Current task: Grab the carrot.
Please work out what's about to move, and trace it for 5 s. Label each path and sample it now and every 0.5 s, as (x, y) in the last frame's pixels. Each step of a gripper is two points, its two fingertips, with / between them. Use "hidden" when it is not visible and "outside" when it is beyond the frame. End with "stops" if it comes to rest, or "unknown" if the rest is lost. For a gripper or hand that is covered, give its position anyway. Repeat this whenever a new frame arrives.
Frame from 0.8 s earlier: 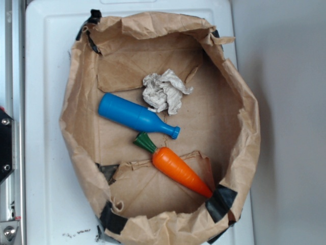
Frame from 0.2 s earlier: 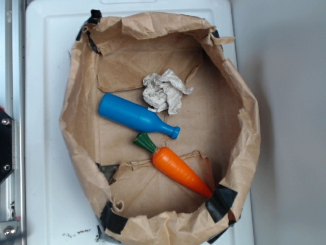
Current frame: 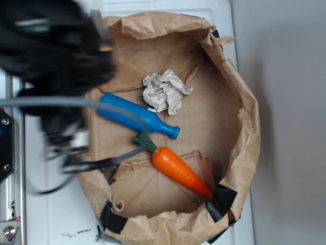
orange toy carrot: (174, 166) (174, 166) (174, 166) (174, 166) (174, 166) (175, 166) (178, 163) (194, 155) (190, 156) (172, 150) (155, 144)
blue plastic bottle: (136, 116) (136, 116) hidden hidden hidden hidden (139, 113) (145, 112) (134, 130) (127, 141) (124, 146)
black robot gripper: (79, 82)/(75, 132) (120, 81)/(112, 130) (145, 105)/(138, 156) (158, 117)/(150, 167) (162, 120)/(153, 169) (169, 125)/(158, 171) (187, 137)/(172, 168) (204, 141)/(187, 164) (198, 144)/(183, 163) (179, 139)/(164, 157) (162, 133)/(146, 151)

